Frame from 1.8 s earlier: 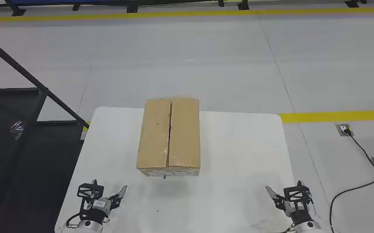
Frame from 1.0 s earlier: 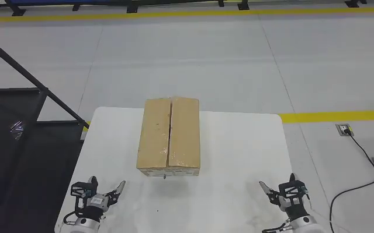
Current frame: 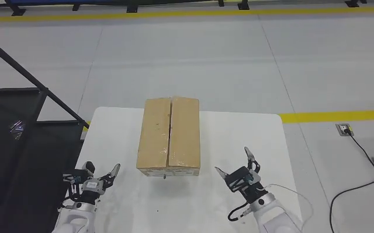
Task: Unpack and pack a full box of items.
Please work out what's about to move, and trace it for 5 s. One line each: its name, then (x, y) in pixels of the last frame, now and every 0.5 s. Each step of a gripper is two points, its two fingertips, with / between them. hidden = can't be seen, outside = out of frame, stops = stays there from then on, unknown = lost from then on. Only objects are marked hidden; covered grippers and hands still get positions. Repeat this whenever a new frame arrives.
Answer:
brown cardboard box: (169, 137) (169, 137) (172, 138) (175, 138) (177, 138) (177, 138) (178, 138) (178, 138) (178, 138) (182, 138) (183, 137)
robot's left gripper: (87, 163)/(121, 165) (103, 157)/(135, 160) (118, 155)/(149, 162) (117, 155)/(149, 162) (127, 157)/(159, 165) (127, 157)/(159, 165) (129, 160)/(161, 168) (127, 160)/(159, 166) (130, 159)/(161, 167) (150, 164)/(179, 179) (160, 166)/(187, 187)
robot's right gripper: (214, 170)/(248, 147) (194, 168)/(222, 141) (200, 168)/(230, 142) (201, 168)/(231, 142) (199, 172)/(228, 143) (200, 172)/(228, 142) (203, 171)/(233, 143) (207, 169)/(239, 142) stops

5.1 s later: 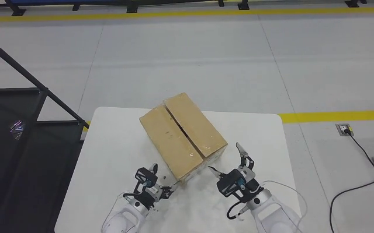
robot's left gripper: (154, 163)/(182, 182) (146, 160)/(173, 178) (139, 157)/(167, 171) (159, 161)/(187, 180) (167, 164)/(192, 187) (181, 171)/(203, 200) (137, 150)/(164, 167) (126, 148)/(152, 163) stops
robot's right gripper: (207, 169)/(240, 142) (209, 170)/(242, 144) (212, 172)/(246, 146) (217, 178)/(253, 154) (220, 177)/(258, 155) (223, 173)/(263, 153) (225, 171)/(261, 150) (209, 156)/(216, 142) (206, 160)/(213, 148) (202, 160)/(209, 150) (194, 160)/(202, 150)

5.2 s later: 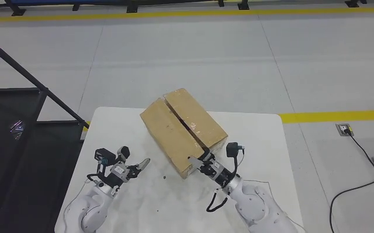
brown cardboard box: (183, 133) (183, 135) (182, 138) (182, 141) (183, 147) (184, 153) (187, 154) (189, 156) (190, 157) stops
robot's left gripper: (125, 147)/(150, 160) (124, 147)/(150, 160) (122, 147)/(148, 160) (106, 137)/(134, 144) (99, 131)/(129, 133) (108, 132)/(139, 135) (117, 135)/(146, 142) (122, 140)/(150, 150) (123, 144)/(150, 155) stops
robot's right gripper: (189, 159)/(200, 149) (186, 154)/(194, 150) (189, 154)/(189, 153) (190, 168)/(190, 168) (193, 181)/(193, 181) (193, 195)/(202, 176) (196, 213)/(223, 185) (220, 191)/(252, 180) (213, 195)/(249, 177) stops

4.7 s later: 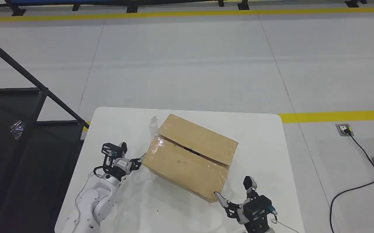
brown cardboard box: (191, 158) (191, 158) (191, 157) (192, 155) (194, 154) (196, 152) stops
robot's left gripper: (122, 143)/(150, 154) (122, 144)/(150, 154) (121, 145)/(149, 155) (121, 146)/(149, 156) (127, 147)/(154, 160) (133, 151)/(160, 166) (120, 137)/(151, 148) (131, 125)/(160, 136) (110, 132)/(143, 136) (96, 147)/(129, 147) (93, 158)/(126, 158)
robot's right gripper: (213, 195)/(249, 177) (205, 199)/(239, 177) (201, 211)/(231, 186) (209, 193)/(242, 175) (211, 191)/(246, 173) (224, 194)/(258, 175) (229, 195)/(264, 177) (239, 200)/(274, 185) (231, 194)/(266, 176) (226, 190)/(260, 171) (224, 189)/(256, 170)

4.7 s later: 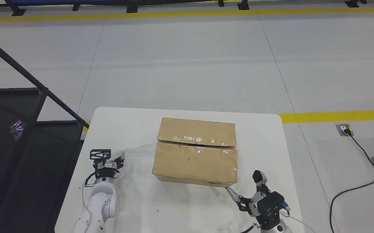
brown cardboard box: (196, 152) (196, 152) (196, 152) (196, 152) (196, 152) (196, 152) (196, 156) (195, 162) stops
robot's left gripper: (93, 152)/(126, 151) (94, 162)/(127, 164) (94, 166)/(127, 173) (88, 170)/(117, 184) (99, 161)/(122, 174) (107, 157)/(125, 166) (110, 157)/(129, 169) (126, 162)/(147, 183) (137, 169)/(160, 192) stops
robot's right gripper: (225, 190)/(258, 171) (223, 189)/(255, 170) (223, 187)/(256, 168) (230, 174)/(255, 160) (240, 163)/(252, 152) (239, 156)/(238, 154) (244, 175)/(231, 162) (231, 216)/(224, 193) (241, 174)/(225, 164) (228, 156)/(219, 161) (234, 125)/(223, 136)

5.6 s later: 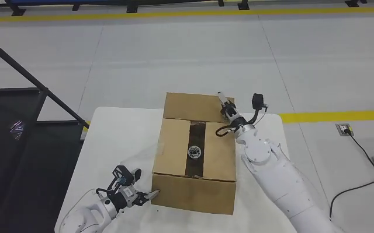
robot's left gripper: (138, 169)/(160, 193) (138, 169)/(160, 193) (124, 161)/(149, 179) (118, 161)/(143, 176) (127, 162)/(152, 181) (137, 158)/(163, 179) (111, 160)/(135, 174) (103, 146)/(133, 152) (98, 141)/(129, 144) (100, 150)/(130, 153) (110, 138)/(138, 143)
robot's right gripper: (219, 93)/(226, 108) (217, 90)/(224, 109) (188, 121)/(195, 135) (177, 135)/(190, 149) (173, 124)/(181, 140) (154, 122)/(166, 134) (153, 120)/(165, 133) (154, 121)/(166, 134) (156, 123)/(168, 136) (155, 123)/(168, 136) (152, 123)/(166, 137)

